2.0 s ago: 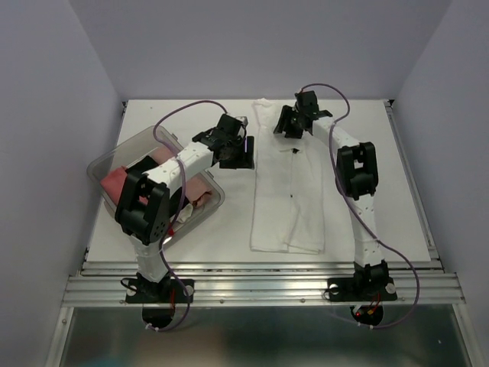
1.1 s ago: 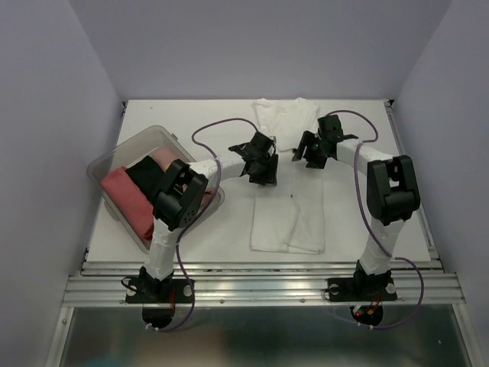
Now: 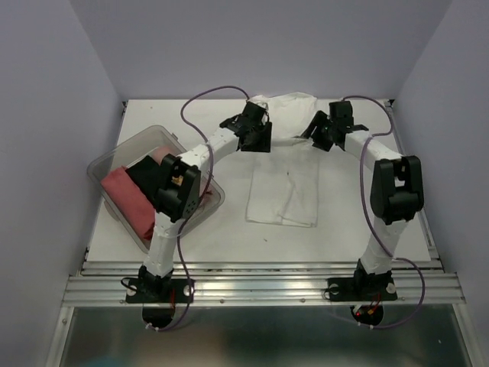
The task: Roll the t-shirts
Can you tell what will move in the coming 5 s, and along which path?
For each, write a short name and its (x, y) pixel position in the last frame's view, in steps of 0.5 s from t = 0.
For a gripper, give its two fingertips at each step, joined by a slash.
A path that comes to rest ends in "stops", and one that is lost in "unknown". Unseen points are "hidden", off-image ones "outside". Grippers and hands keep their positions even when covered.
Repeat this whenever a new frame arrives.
robot's left gripper: (256, 151)/(269, 152) (247, 167)/(262, 167) (245, 172)/(260, 171) (246, 172)/(261, 172) (245, 174)/(260, 173) (246, 174)/(260, 174) (251, 188)/(265, 188) (245, 201)/(259, 200) (242, 211)/(257, 210) (247, 230)/(260, 228) (246, 228)/(257, 225)
robot's right gripper: (301, 138)/(312, 145) (286, 193)/(298, 197) (280, 207)/(291, 210) (287, 208)/(287, 208) (287, 201)/(287, 201) (280, 212)/(285, 211) (295, 212)/(307, 216) (298, 224)/(307, 229) (307, 229)/(307, 229) (311, 234)/(311, 234) (311, 234)/(311, 234)

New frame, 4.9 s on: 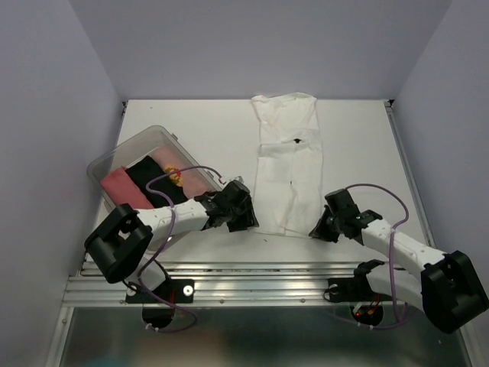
white t-shirt: (288, 166) (289, 167) (289, 170) (289, 171) (290, 174) (290, 168) (289, 161) (289, 163) (290, 175) stops
robot's left gripper: (247, 227)/(258, 224) (252, 228)/(252, 228) (255, 234)/(255, 234) (257, 234)/(257, 234) (259, 239)/(259, 239) (266, 224)/(266, 224) (262, 212)/(262, 212) (261, 213)/(261, 213) (257, 241)/(273, 240) (271, 222)/(271, 222) (263, 228)/(263, 228)
robot's right gripper: (311, 234)/(311, 234) (312, 236)/(312, 236) (315, 239)/(315, 239) (318, 240)/(318, 240) (320, 242)/(320, 242) (322, 230)/(322, 230) (322, 218)/(322, 218) (320, 216)/(320, 216) (310, 230)/(329, 241) (313, 221)/(313, 221) (296, 232)/(304, 234)

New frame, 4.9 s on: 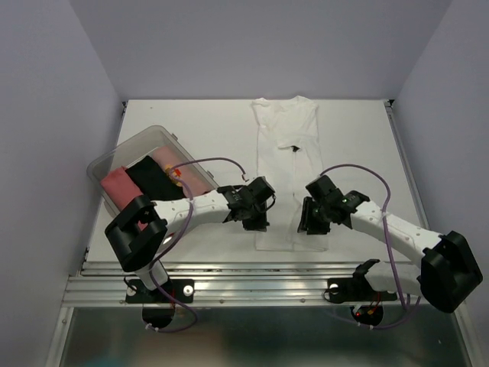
robot's left gripper: (265, 229)/(265, 229) (262, 226)/(262, 226) (260, 228)/(260, 228) (260, 228)/(260, 228) (261, 228)/(261, 228) (261, 227)/(261, 227) (261, 228)/(261, 228) (283, 231)/(288, 232) (282, 235)/(284, 235) (275, 236)/(277, 236) (276, 238)/(278, 238)
robot's right gripper: (298, 230)/(306, 232) (289, 236)/(296, 237) (291, 235)/(291, 235) (304, 239)/(304, 239) (305, 237)/(305, 237) (295, 241)/(295, 241) (297, 241)/(302, 241) (319, 237)/(328, 241) (322, 246)/(327, 248) (326, 246)/(326, 246) (328, 245)/(331, 247)

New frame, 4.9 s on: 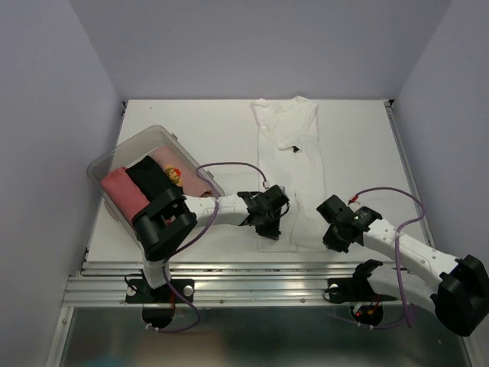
robot's left gripper: (276, 238)/(278, 238) (275, 237)/(276, 237) (268, 227)/(269, 227) (255, 229)/(257, 229) (237, 235)/(249, 235) (238, 241)/(246, 239) (241, 241)/(247, 239) (247, 241)/(247, 241) (253, 250)/(253, 250) (253, 249)/(253, 249) (251, 242)/(251, 242)
robot's right gripper: (328, 245)/(330, 246) (317, 226)/(326, 230) (308, 220)/(314, 222) (300, 224)/(306, 227) (307, 230)/(318, 235) (309, 248)/(316, 252) (311, 250)/(312, 250) (313, 251)/(313, 251) (315, 250)/(315, 250) (317, 247)/(317, 247) (320, 238)/(320, 238)

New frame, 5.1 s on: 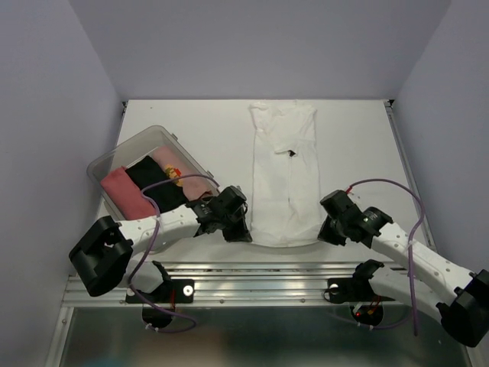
robot's left gripper: (251, 239)/(251, 239) (253, 228)/(253, 228) (249, 236)/(249, 236) (246, 247)/(246, 247) (247, 247)/(247, 247) (250, 234)/(250, 234) (251, 228)/(251, 228) (250, 226)/(250, 226) (245, 218)/(259, 214) (260, 203)/(260, 203) (265, 220)/(265, 220)
robot's right gripper: (320, 237)/(320, 237) (320, 231)/(320, 231) (318, 239)/(318, 239) (318, 245)/(318, 245) (319, 245)/(319, 245) (320, 235)/(320, 235) (321, 229)/(321, 229) (322, 223)/(322, 223) (315, 212)/(325, 215) (314, 208)/(314, 208) (302, 216)/(302, 216)

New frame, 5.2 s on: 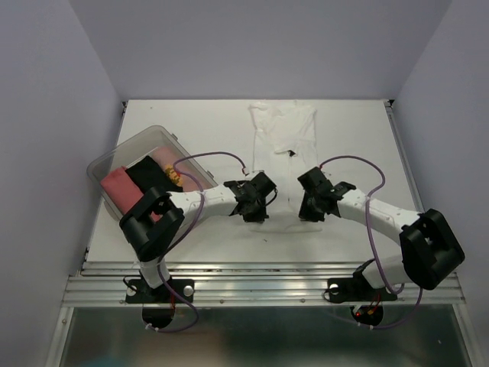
robot's left gripper: (262, 220)/(262, 220) (259, 218)/(259, 218) (258, 218)/(258, 218) (257, 218)/(257, 218) (257, 217)/(257, 217) (256, 216)/(256, 216) (262, 208)/(262, 208) (267, 212)/(267, 212) (263, 212)/(263, 212) (258, 214)/(258, 214) (242, 217)/(258, 215)
robot's right gripper: (303, 217)/(303, 217) (307, 204)/(307, 204) (322, 211)/(328, 213) (318, 220)/(321, 221) (322, 220)/(322, 220) (325, 226)/(326, 227) (317, 216)/(318, 216) (308, 216)/(308, 216) (313, 208)/(313, 208) (318, 213)/(318, 213) (319, 221)/(332, 228)

